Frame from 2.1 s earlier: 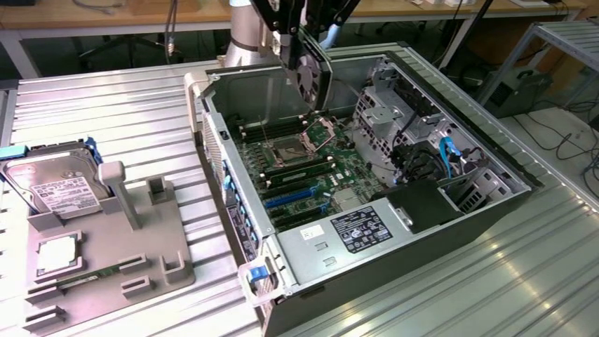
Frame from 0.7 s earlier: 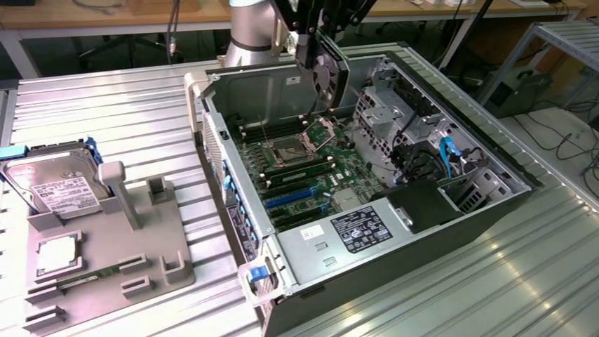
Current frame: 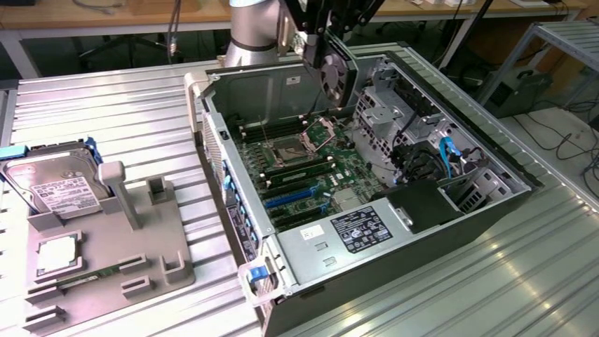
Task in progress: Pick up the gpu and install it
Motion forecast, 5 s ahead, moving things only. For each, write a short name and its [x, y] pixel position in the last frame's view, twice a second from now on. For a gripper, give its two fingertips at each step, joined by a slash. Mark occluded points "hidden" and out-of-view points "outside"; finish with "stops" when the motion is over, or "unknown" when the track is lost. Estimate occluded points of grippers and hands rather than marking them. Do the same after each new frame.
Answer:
graphics card with black fan: [328, 62] [333, 61] [338, 61] [344, 60] [349, 60] [355, 59] stops
gripper: [328, 62]/[315, 64] [334, 62]/[320, 64] [339, 61]/[326, 63] [345, 61]/[332, 63] [351, 61]/[339, 62] [359, 60]/[346, 62] stops

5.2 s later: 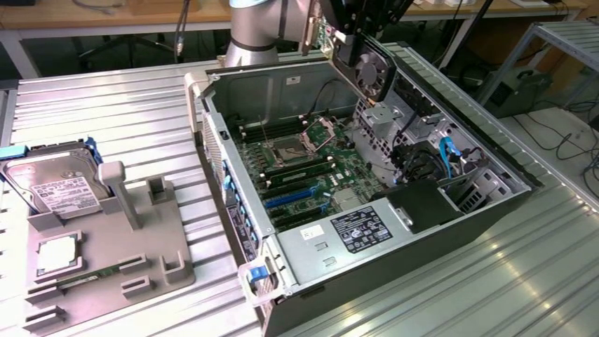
graphics card with black fan: [355, 57] [354, 57] [354, 56] [352, 55] [352, 54] [351, 52] [350, 52] [349, 51] stops

